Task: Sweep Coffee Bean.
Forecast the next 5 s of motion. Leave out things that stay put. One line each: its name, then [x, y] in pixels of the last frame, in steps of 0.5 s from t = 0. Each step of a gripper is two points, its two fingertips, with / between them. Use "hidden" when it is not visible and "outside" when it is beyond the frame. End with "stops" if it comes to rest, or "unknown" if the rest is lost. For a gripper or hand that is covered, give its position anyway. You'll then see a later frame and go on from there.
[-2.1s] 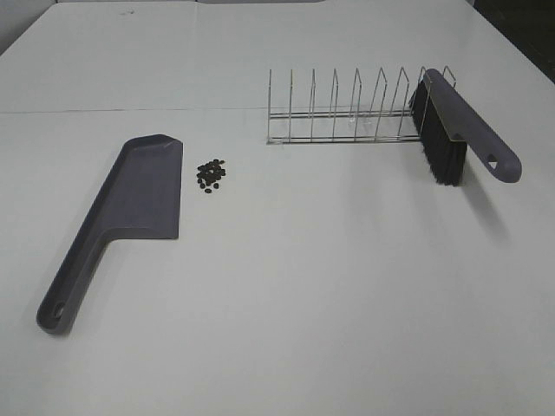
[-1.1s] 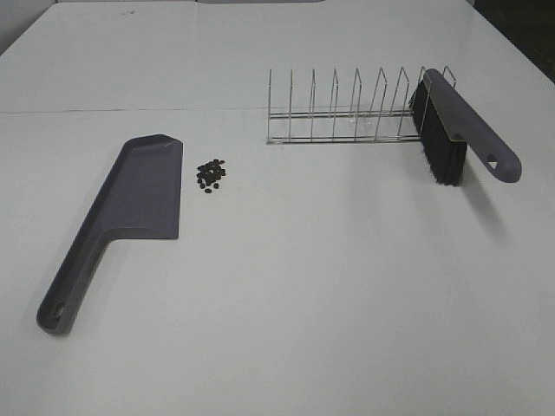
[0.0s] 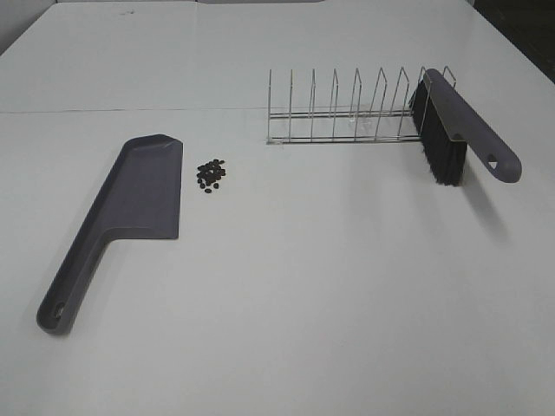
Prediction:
left gripper: outside outside outside outside outside outside outside [0, 222]/[56, 224] [19, 263]/[79, 261] [46, 276]/[91, 276] [58, 280]/[87, 281]

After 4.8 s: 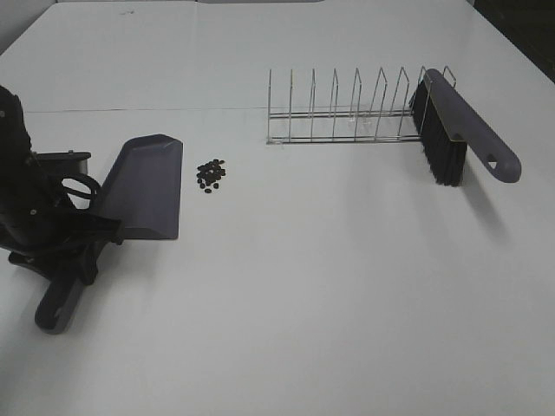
grey dustpan: [122, 213] [118, 207] [113, 191] [106, 161] [105, 164] [104, 166] [103, 168] [103, 168] [103, 169] [102, 171] [102, 175]
grey brush with black bristles: [457, 132] [457, 132] [457, 132] [457, 132] [457, 132] [457, 132] [457, 132] [456, 132] [461, 118] [481, 63] [496, 21]
left gripper: [59, 283]/[88, 283] [56, 276]/[85, 276] [51, 262]/[80, 262] [43, 239]/[74, 239] [41, 241]/[72, 241] [39, 242]/[70, 242] [37, 243]/[68, 244] [37, 243]/[68, 244] [37, 243]/[68, 244] [35, 245]/[67, 246] [33, 248]/[66, 250]
right gripper: outside outside outside outside outside outside [446, 69]/[507, 64] [434, 104]/[480, 100] [437, 122]/[465, 117] outside outside

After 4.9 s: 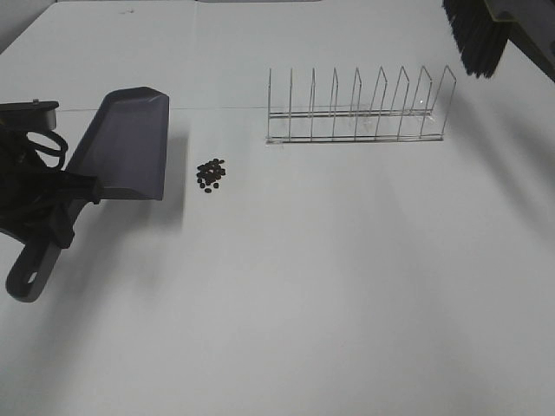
grey dustpan: [101, 172] [103, 191] [104, 210] [120, 216] stops
grey brush with black bristles: [499, 16] [480, 58] [462, 101] [415, 165] [330, 187] [246, 207] [207, 172] [251, 95] [405, 48] [468, 105] [500, 136]
dark coffee beans: [211, 174] [211, 174] [211, 174] [211, 174] [211, 174] hidden [117, 209] stops
left gripper: [33, 246]/[66, 248] [34, 261]/[66, 263] [34, 276]/[67, 279] [54, 284]/[85, 287] stops
right gripper: outside outside [428, 113]/[465, 101] [383, 162]/[413, 148] [297, 183]/[323, 172] [209, 202]/[235, 189] [173, 172]/[201, 158] [219, 92]/[250, 79] [375, 38]/[407, 23] [444, 100]/[478, 87] [478, 136]/[513, 123]

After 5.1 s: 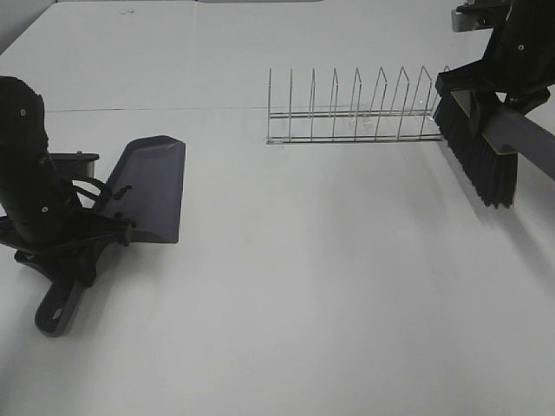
grey dustpan: [122, 216] [122, 216] [122, 216] [124, 215] [149, 210] [173, 204] stops
grey brush with black bristles: [498, 135] [483, 133] [468, 130] [454, 128] stops
dark coffee beans: [117, 209] [117, 209] [117, 209] [118, 209] [140, 211] [162, 214] stops
left gripper: [57, 284]/[88, 287] [57, 284]/[88, 287] [57, 284]/[88, 287] [59, 284]/[90, 286] [85, 275]/[116, 278] [112, 267]/[141, 270] [112, 264]/[169, 265] [61, 194]/[130, 199] outside outside outside
right gripper: [475, 136]/[511, 122] [460, 130]/[501, 119] [444, 124]/[492, 116] [429, 117]/[484, 112] [431, 102]/[492, 96] [432, 87]/[500, 81] [430, 83]/[499, 77] [450, 73]/[528, 68] outside outside outside

